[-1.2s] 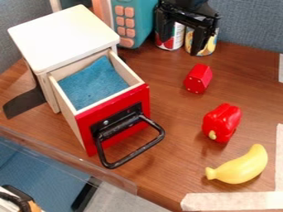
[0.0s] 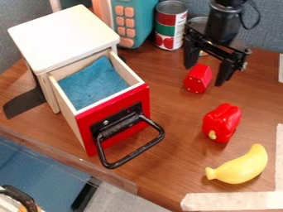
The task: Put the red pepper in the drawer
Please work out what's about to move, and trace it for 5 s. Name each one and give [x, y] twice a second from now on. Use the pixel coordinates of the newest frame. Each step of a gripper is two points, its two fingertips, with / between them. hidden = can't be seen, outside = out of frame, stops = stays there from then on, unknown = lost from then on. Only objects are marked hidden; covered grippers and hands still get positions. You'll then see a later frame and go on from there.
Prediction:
red toy bell pepper: [222, 123] [222, 123] [222, 123] [222, 123] [222, 123] [221, 123] [215, 120] [187, 100] [159, 80] [122, 66] [96, 63]
black robot gripper: [187, 68]/[218, 85] [206, 77]/[239, 95] [212, 92]/[248, 111] [209, 100]/[245, 118] [206, 107]/[242, 124] [203, 115]/[237, 131] [199, 116]/[230, 130] [171, 97]/[203, 108] [144, 78]/[176, 86] [108, 66]/[142, 70] [82, 64]/[116, 66]

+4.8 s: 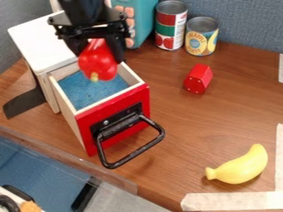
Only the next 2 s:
red toy bell pepper: [98, 60] [94, 67] [90, 71] [88, 80] [86, 89]
black robot gripper: [84, 62]/[119, 63] [80, 67]/[113, 71] [77, 72]/[108, 74] [76, 77]/[110, 76] [78, 75]/[115, 75]

